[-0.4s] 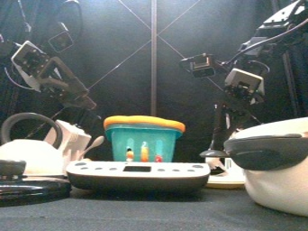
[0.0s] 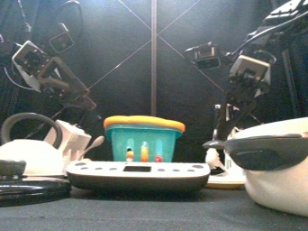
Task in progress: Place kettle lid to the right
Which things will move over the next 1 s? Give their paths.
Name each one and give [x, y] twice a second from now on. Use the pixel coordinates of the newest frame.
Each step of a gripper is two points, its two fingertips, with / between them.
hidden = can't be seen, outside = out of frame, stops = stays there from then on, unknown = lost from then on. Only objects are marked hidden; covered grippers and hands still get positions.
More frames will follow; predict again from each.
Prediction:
right gripper: [215, 139]/[222, 141] [267, 141]/[274, 143] [292, 158]/[299, 160]

